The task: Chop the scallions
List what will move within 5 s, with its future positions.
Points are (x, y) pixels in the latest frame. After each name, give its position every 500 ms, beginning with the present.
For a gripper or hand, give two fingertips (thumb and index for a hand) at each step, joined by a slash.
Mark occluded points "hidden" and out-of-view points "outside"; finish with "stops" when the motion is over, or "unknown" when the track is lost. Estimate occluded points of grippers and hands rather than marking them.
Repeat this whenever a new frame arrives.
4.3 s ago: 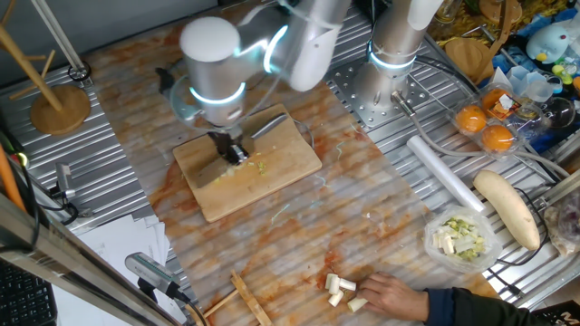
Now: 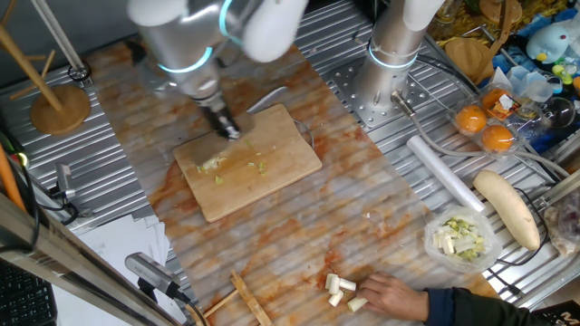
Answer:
steel kitchen knife: (234, 129) (270, 130) (299, 132) stops
wooden rack with pegs: (230, 315) (230, 315) (230, 315) (230, 315) (230, 315) (230, 315) (230, 315) (266, 266) (286, 240) stops
human hand: (362, 305)/(357, 293) (362, 305)/(357, 293) (362, 305)/(357, 293) (362, 305)/(357, 293) (344, 313)/(334, 300) (326, 320)/(311, 306) (273, 321)/(256, 309) (288, 273)/(280, 258) (366, 295)/(359, 283) (399, 324)/(393, 318) (397, 324)/(391, 319)
gripper: (228, 140)/(228, 140) (269, 141)/(268, 141) (298, 142)/(297, 142) stops

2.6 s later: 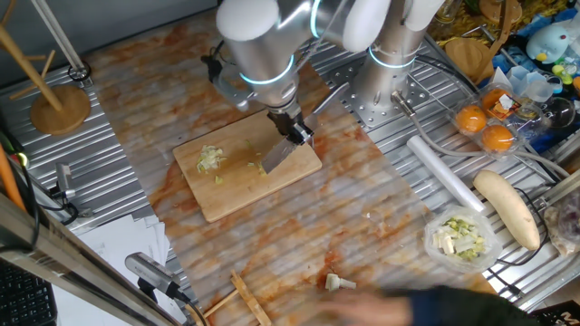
steel kitchen knife: (299, 132) (300, 131) (301, 130) (300, 131) (302, 130) (302, 132) (302, 133) (303, 139) (300, 173) (294, 189) (290, 197)
wooden rack with pegs: (230, 315) (230, 315) (275, 254) (286, 240) stops
human hand: (323, 321)/(306, 307) (261, 321)/(244, 310) (294, 262)/(289, 246) (388, 311)/(380, 300) (398, 324)/(393, 318) (397, 324)/(391, 319) (396, 324)/(389, 318) (392, 322)/(382, 307) (394, 319)/(384, 305) (399, 323)/(389, 314) (398, 324)/(388, 315)
gripper: (297, 142)/(297, 142) (296, 143)/(296, 143) (298, 141)/(297, 141) (297, 142)/(297, 142) (297, 142)/(297, 142) (298, 141)/(298, 140) (297, 142)/(297, 142) (297, 157)/(296, 156) (294, 193)/(293, 193) (288, 199)/(287, 198) (283, 207)/(282, 207)

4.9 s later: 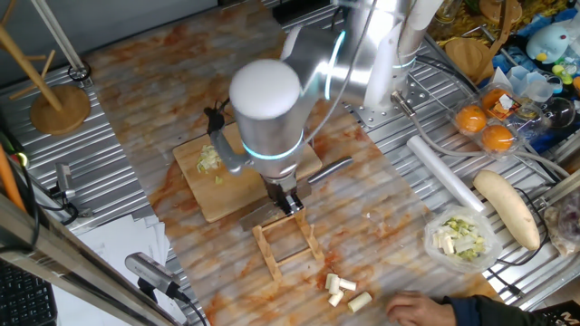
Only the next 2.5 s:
human hand: (398, 323)/(388, 314) (397, 324)/(388, 317) (396, 324)/(387, 318) (396, 324)/(387, 319) (391, 314)/(382, 299) (377, 291)/(370, 264)
gripper: (285, 206)/(285, 206) (281, 210)/(281, 210) (279, 213)/(279, 213) (282, 209)/(278, 205) (298, 179)/(288, 168) (311, 133)/(311, 133)

